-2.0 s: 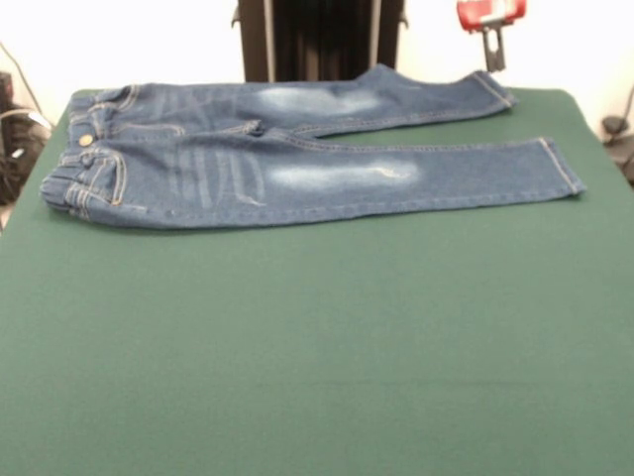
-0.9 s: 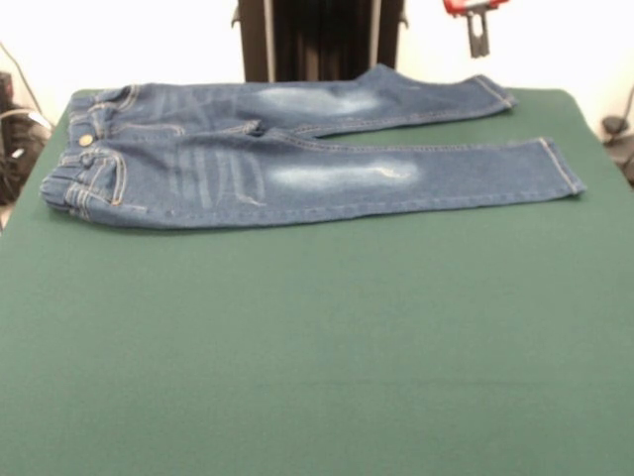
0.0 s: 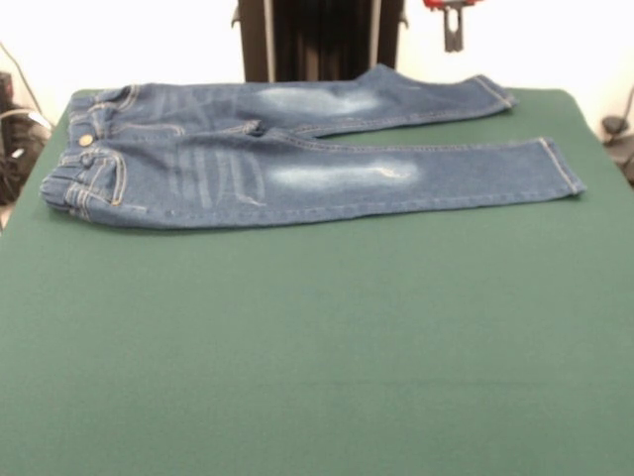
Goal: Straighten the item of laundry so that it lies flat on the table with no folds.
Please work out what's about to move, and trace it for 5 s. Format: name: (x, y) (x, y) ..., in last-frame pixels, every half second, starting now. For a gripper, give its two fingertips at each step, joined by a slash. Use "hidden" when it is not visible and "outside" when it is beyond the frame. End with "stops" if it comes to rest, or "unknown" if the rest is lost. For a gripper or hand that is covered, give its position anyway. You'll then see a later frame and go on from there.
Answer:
red and black gripper: (449, 52)/(459, 51) (428, 45)/(438, 45) (421, 40)/(431, 41) (435, 40)/(444, 40) (479, 45)/(489, 43) (520, 55)/(530, 52) (525, 73)/(535, 69) (518, 90)/(528, 86) (517, 94)/(527, 90) stops

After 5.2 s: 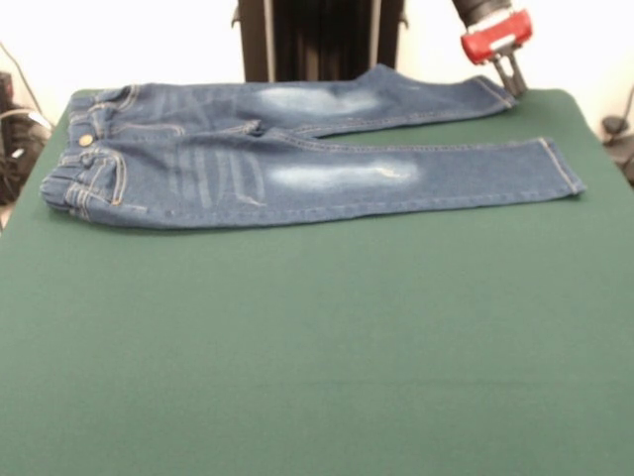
red and black gripper: (515, 95)/(525, 91) (515, 95)/(525, 91) (517, 97)/(527, 93) (517, 97)/(527, 93) (518, 97)/(528, 93) (519, 96)/(529, 92) (520, 95)/(530, 91) (520, 95)/(530, 91) (521, 93)/(531, 89) (525, 83)/(535, 79) (531, 69)/(541, 64)

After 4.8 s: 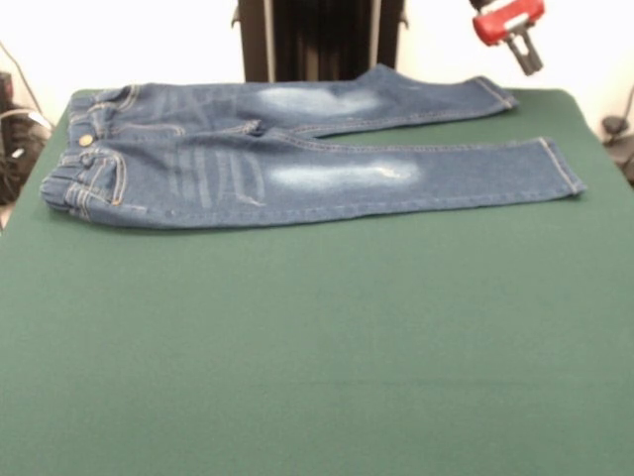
red and black gripper: (529, 74)/(539, 69) (536, 57)/(546, 52) (535, 51)/(545, 45) (537, 47)/(546, 41) (535, 45)/(545, 39) (530, 43)/(540, 37) (541, 42)/(551, 36) (530, 59)/(540, 52) (509, 77)/(519, 72) (481, 88)/(492, 85) (472, 83)/(482, 81)

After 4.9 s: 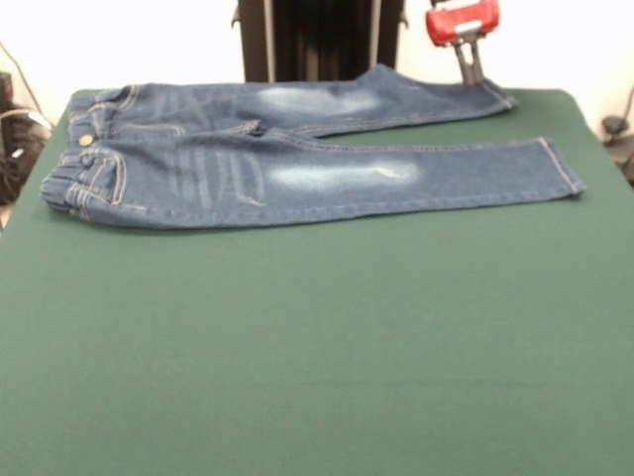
red and black gripper: (470, 85)/(480, 83) (479, 73)/(490, 70) (483, 74)/(493, 71) (488, 75)/(498, 72) (483, 74)/(494, 72) (478, 70)/(488, 68) (488, 71)/(499, 69) (497, 77)/(508, 75) (501, 91)/(511, 89) (505, 93)/(516, 91) (506, 96)/(516, 94)

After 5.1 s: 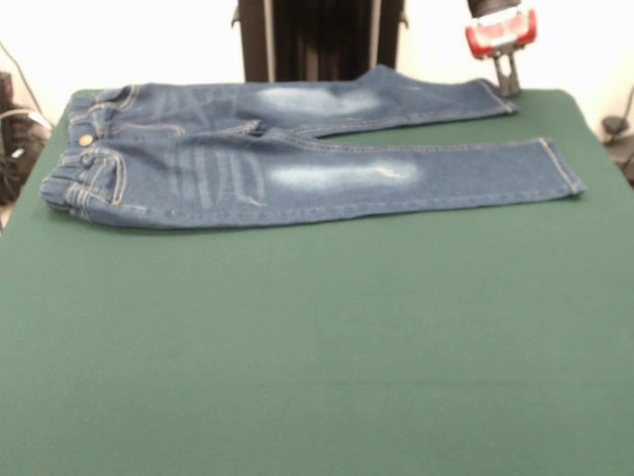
red and black gripper: (506, 96)/(516, 94) (503, 96)/(514, 94) (502, 97)/(513, 95) (510, 95)/(520, 93) (519, 85)/(529, 83) (526, 78)/(537, 75) (526, 73)/(537, 70) (513, 69)/(524, 66) (499, 74)/(510, 71) (497, 78)/(508, 74) (494, 89)/(505, 86)

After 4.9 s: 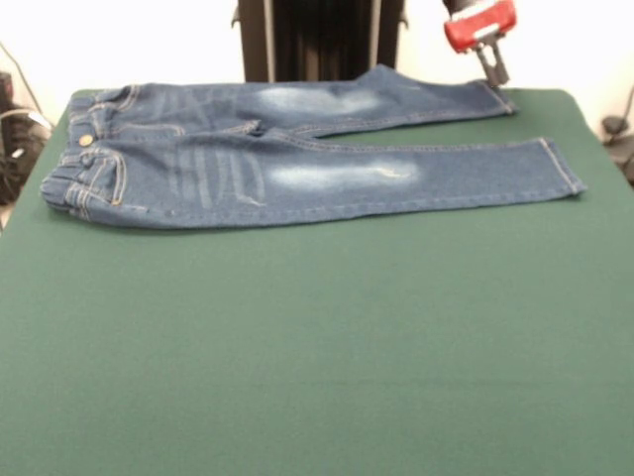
red and black gripper: (495, 85)/(505, 82) (491, 104)/(502, 101) (490, 113)/(501, 109) (491, 114)/(502, 110) (493, 115)/(504, 114) (497, 121)/(508, 120) (499, 121)/(510, 120) (499, 120)/(511, 120) (501, 117)/(513, 117) (503, 114)/(514, 114) (503, 110)/(514, 111)

